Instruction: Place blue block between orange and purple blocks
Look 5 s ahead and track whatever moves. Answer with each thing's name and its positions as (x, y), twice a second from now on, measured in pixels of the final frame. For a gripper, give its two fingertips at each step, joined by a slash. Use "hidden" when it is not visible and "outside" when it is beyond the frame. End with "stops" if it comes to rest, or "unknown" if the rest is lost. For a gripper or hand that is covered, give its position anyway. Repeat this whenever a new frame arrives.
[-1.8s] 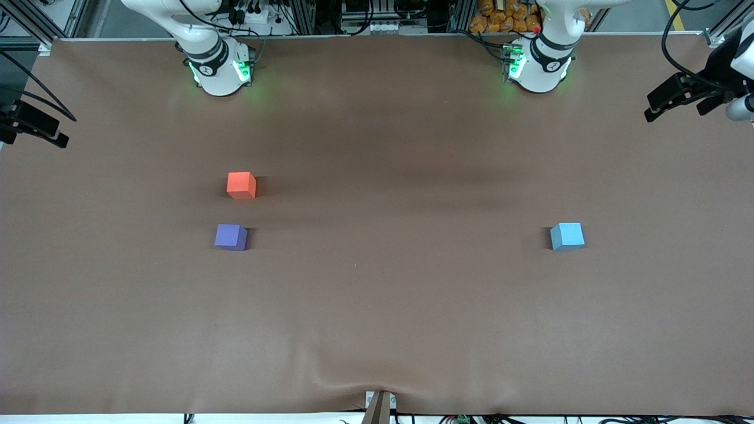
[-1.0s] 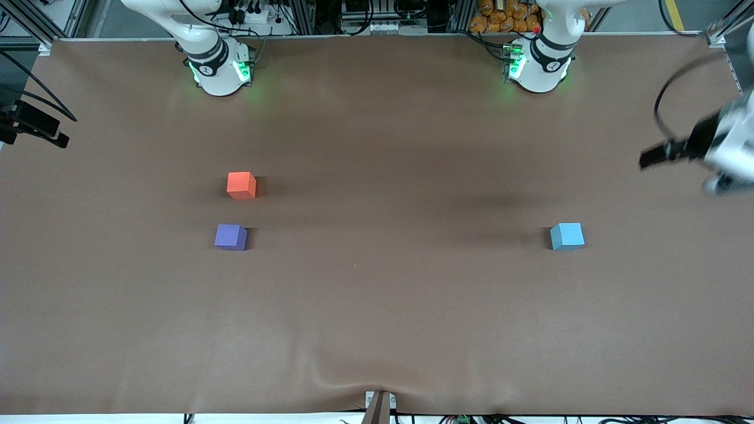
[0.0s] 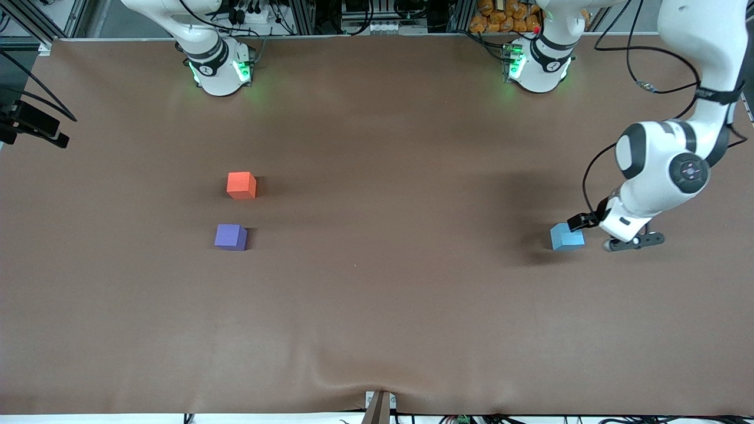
light blue block: (567, 236) (567, 236) (560, 236) (490, 234) (391, 228) (337, 222) (324, 220) stops
robot's left gripper: (571, 230)/(602, 225) (554, 236)/(584, 232) (556, 236)/(574, 234) (493, 231)/(513, 234) (377, 214)/(395, 220) (330, 211)/(346, 219) (313, 209)/(333, 219) (326, 189)/(360, 204) (495, 189)/(542, 192) (586, 192)/(632, 187) (599, 170)/(645, 166)
robot's right gripper: (17, 140)/(66, 144) (17, 140)/(66, 144) (17, 140)/(66, 144) (17, 140)/(66, 144) (17, 141)/(66, 144) (32, 151)/(78, 154) (67, 165)/(109, 166) (118, 190)/(156, 190) (193, 205)/(232, 206) (252, 212)/(288, 213) (289, 217)/(321, 219)

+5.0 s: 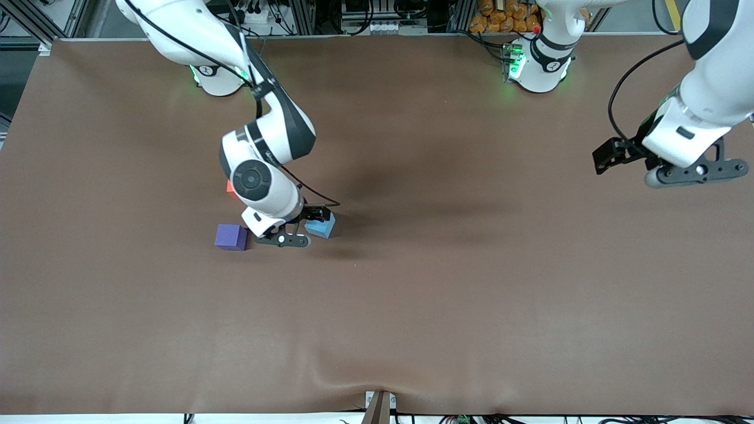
light blue block: (319, 221) (319, 224) (318, 225) (309, 223) (250, 218) (236, 214) (225, 210) (227, 210) (230, 211) stops
robot's left gripper: (599, 171)/(644, 167) (620, 164)/(667, 158) (623, 157)/(670, 151) (624, 155)/(671, 148) (624, 154)/(672, 148) (624, 154)/(671, 148) (622, 154)/(670, 147) stops
robot's right gripper: (289, 216)/(321, 219) (298, 219)/(329, 224) (306, 220)/(334, 225) (300, 220)/(319, 224) (235, 220)/(255, 221) (224, 213)/(242, 211) (213, 209)/(231, 208) (215, 209)/(233, 208) (218, 211)/(235, 210) (223, 214)/(240, 213) (222, 214)/(243, 212)

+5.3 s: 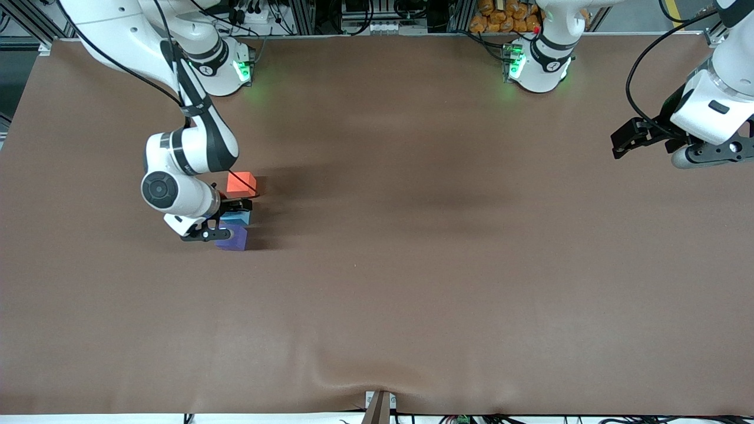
robot's left gripper: (617, 155)/(665, 149) (616, 155)/(664, 149) (617, 155)/(664, 149) (617, 155)/(665, 149) (618, 155)/(666, 150) (618, 155)/(666, 150) (617, 155)/(665, 149) (617, 155)/(666, 149) (616, 156)/(664, 150) (621, 161)/(668, 155) (596, 155)/(643, 152)
robot's right gripper: (215, 210)/(245, 208) (187, 208)/(223, 207) (129, 221)/(172, 221) (59, 189)/(104, 194) (15, 143)/(65, 144) (28, 125)/(75, 128) stops

